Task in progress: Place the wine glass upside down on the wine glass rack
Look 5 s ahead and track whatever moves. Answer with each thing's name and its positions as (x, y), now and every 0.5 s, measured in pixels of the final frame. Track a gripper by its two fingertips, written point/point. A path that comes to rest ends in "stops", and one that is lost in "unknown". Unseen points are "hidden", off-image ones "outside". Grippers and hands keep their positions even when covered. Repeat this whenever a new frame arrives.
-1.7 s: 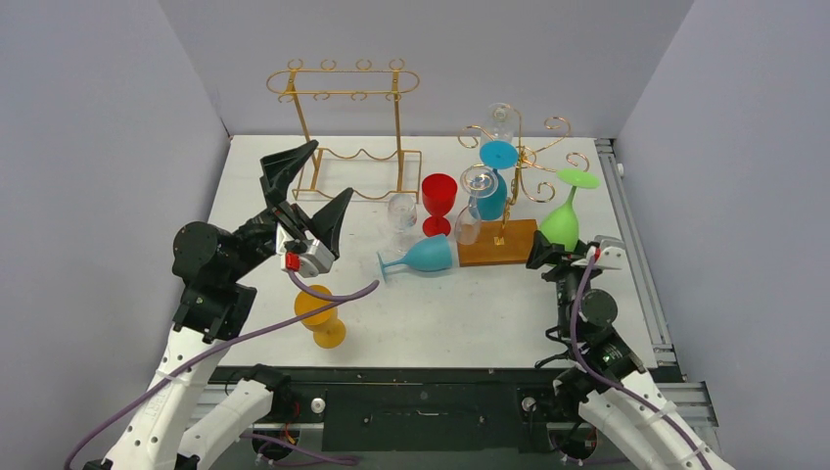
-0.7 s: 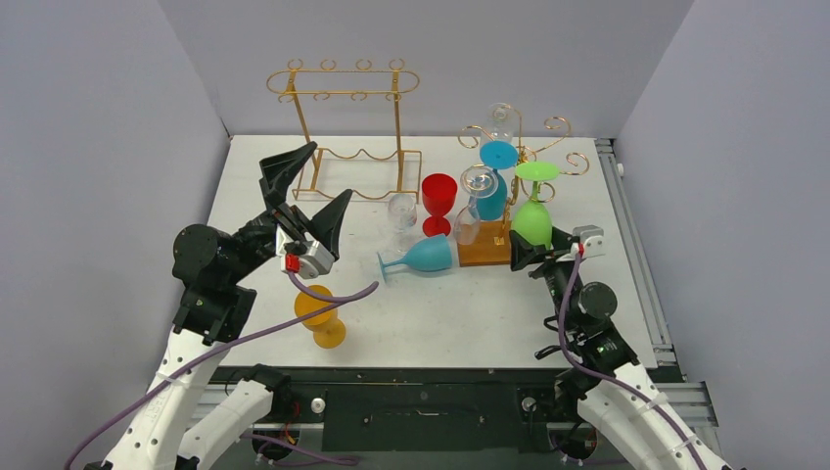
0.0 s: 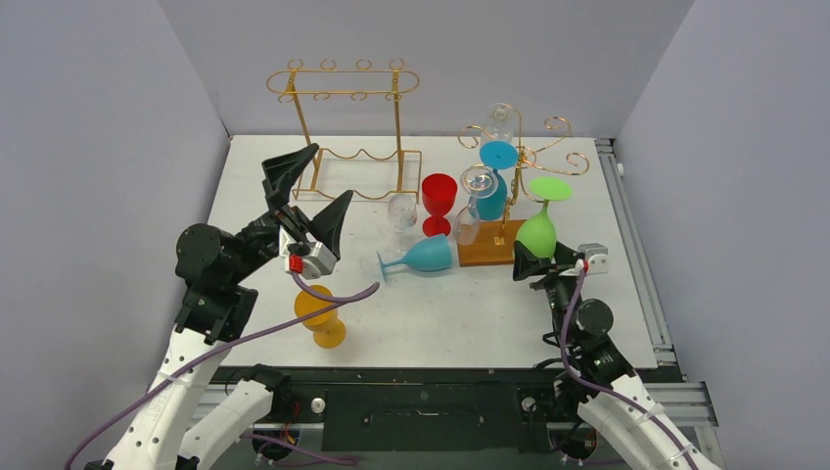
green wine glass: (539, 223) (534, 225) (533, 223) (536, 219) (538, 217) (538, 217) (538, 218) (535, 219) (531, 219) (529, 219) (527, 208)
robot's left gripper: (320, 146)/(353, 190) (322, 145)/(354, 190) (329, 144)/(359, 189) (367, 131)/(390, 182) (450, 82)/(467, 119) (463, 118)/(474, 138) (463, 120)/(468, 130) (464, 121)/(468, 129) (466, 123)/(469, 129) stops
robot's right gripper: (517, 241)/(549, 239) (509, 239)/(541, 240) (506, 242)/(538, 246) (512, 235)/(547, 239) (512, 233)/(548, 238) (513, 232)/(548, 237) (513, 235)/(546, 240) (510, 236)/(540, 242) (505, 234)/(534, 241) (498, 234)/(526, 246) (499, 273)/(531, 287)

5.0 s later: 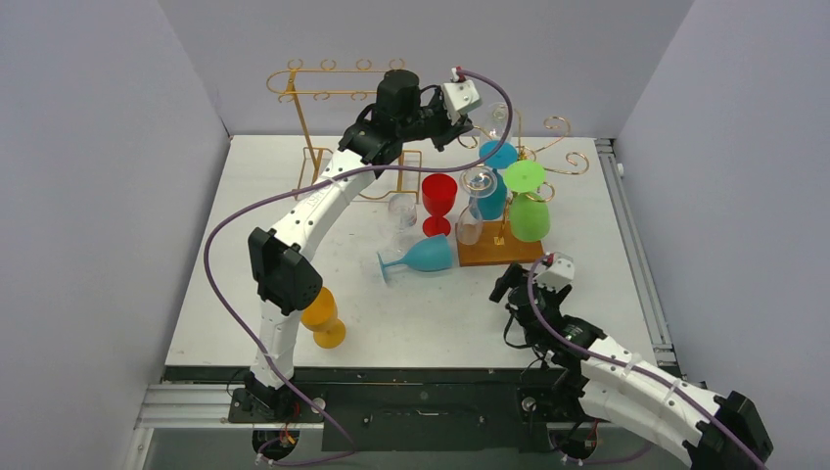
robot's right gripper: (498, 281)/(532, 293) (496, 290)/(529, 299) (518, 234)/(553, 239) (559, 153)/(587, 160) (516, 152)/(538, 152) (512, 165)/(533, 162) (508, 165)/(525, 162) (509, 177)/(525, 172) (517, 182)/(532, 178) (524, 192)/(536, 188) (528, 197)/(540, 194)

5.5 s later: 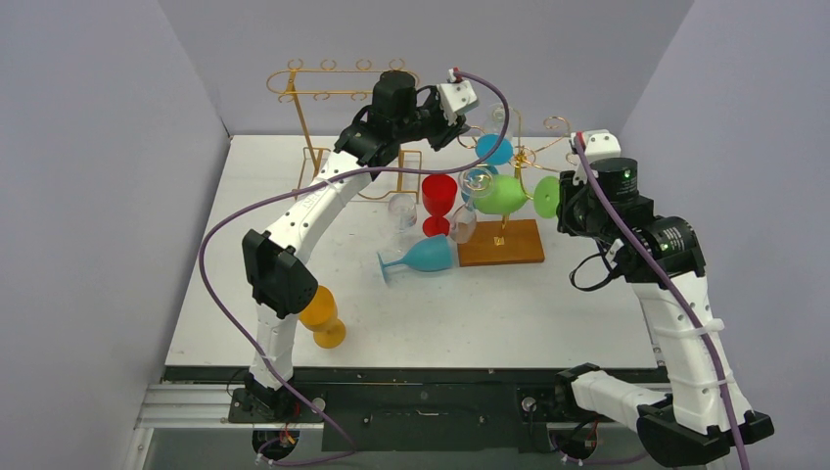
green wine glass: (512, 196) (520, 211) (525, 216) (530, 215) stops
robot's left gripper: (464, 119)/(468, 127) (464, 119)/(468, 127) (462, 117)/(468, 128) (451, 102)/(463, 119) (433, 100)/(442, 110) (437, 109)/(446, 118) (441, 110)/(449, 120) (441, 124)/(449, 133) (443, 130)/(450, 140) stops
robot's right gripper: (558, 210)/(569, 209) (576, 207)/(588, 206) (589, 200)/(605, 200) (542, 141)/(563, 139) (484, 147)/(499, 143) (487, 158)/(501, 154) (498, 152)/(511, 148) (497, 149)/(509, 146) (497, 140)/(509, 138) (487, 133)/(498, 132) (495, 134)/(516, 132)

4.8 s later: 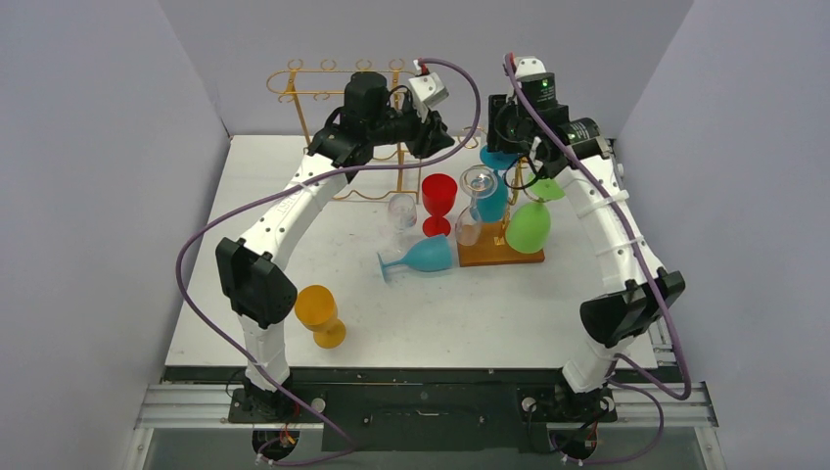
blue wine glass: (492, 186) (492, 184) (490, 175) (489, 172) (487, 170) (487, 164) (488, 158) (487, 185) (460, 192) (445, 193) (445, 193)
robot's left gripper: (448, 130)/(454, 140) (447, 125)/(454, 136) (448, 116)/(455, 127) (448, 116)/(455, 127) (444, 127)/(448, 136) (448, 132)/(451, 140) (457, 135)/(460, 142) (453, 164)/(456, 173) (454, 161)/(458, 172) (420, 157)/(430, 168) (408, 169)/(419, 178)
robot's right gripper: (488, 139)/(507, 137) (495, 147)/(510, 145) (494, 155)/(505, 153) (498, 149)/(507, 148) (493, 143)/(500, 142) (486, 143)/(492, 142) (483, 140)/(489, 140) (497, 141)/(503, 140) (500, 142)/(508, 142) (519, 122)/(535, 121) (530, 136)/(547, 135)

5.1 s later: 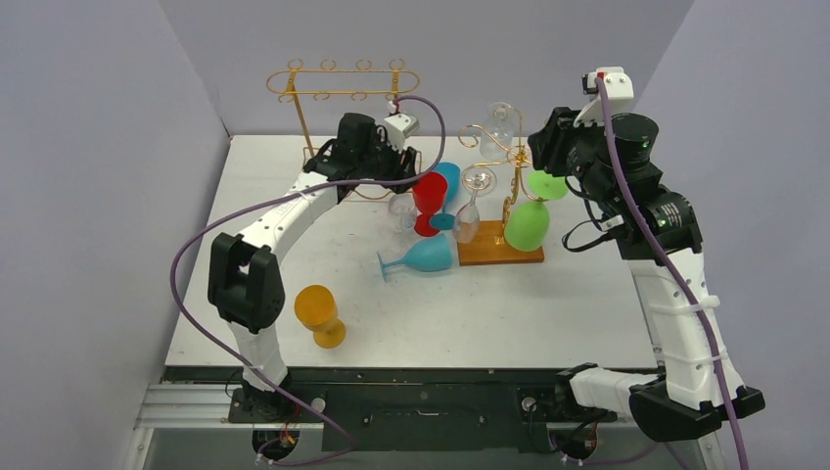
green wine glass: (533, 213) (533, 213) (533, 214) (532, 216) (528, 219) (523, 220) stops
clear wine glass: (497, 130) (497, 130) (498, 130) (504, 131) (520, 132) (536, 133) stops
robot's left gripper: (404, 172)/(417, 181) (404, 144)/(418, 161) (436, 121)/(447, 136) (458, 130)/(466, 144) (469, 127)/(476, 139) (484, 130)/(491, 142) (471, 110)/(485, 134) (421, 52)/(452, 93) (454, 132)/(470, 179) (449, 139)/(465, 185) (444, 140)/(460, 186)
robot's right gripper: (532, 137)/(550, 136) (568, 130)/(588, 135) (567, 144)/(581, 148) (571, 146)/(580, 149) (578, 158)/(585, 160) (580, 172)/(586, 174) (581, 173)/(595, 177) (594, 143)/(617, 152) (582, 137)/(597, 145) (583, 140)/(591, 148) (575, 141)/(578, 146)

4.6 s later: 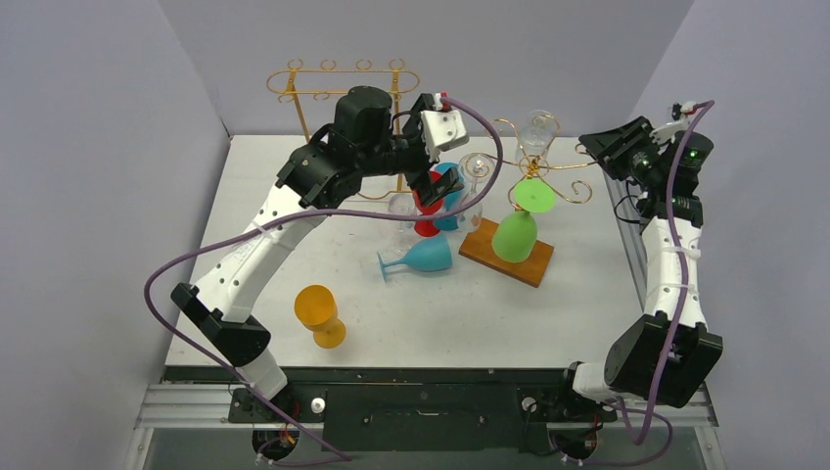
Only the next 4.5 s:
clear wine glass: (536, 135) (536, 134) (542, 141) (570, 153) (569, 153) (569, 153) hidden hidden hidden hidden
robot's left gripper: (448, 139)/(463, 185) (442, 141)/(457, 188) (436, 138)/(451, 187) (433, 140)/(449, 188) (430, 141)/(446, 190) (428, 140)/(445, 189) (428, 140)/(445, 189) (427, 138)/(445, 187) stops
robot's right gripper: (581, 138)/(587, 147) (574, 142)/(575, 146) (581, 152)/(583, 157) (602, 168)/(604, 173) (599, 169)/(623, 189) (574, 141)/(606, 146) (541, 176)/(568, 175) (532, 175)/(553, 172) stops

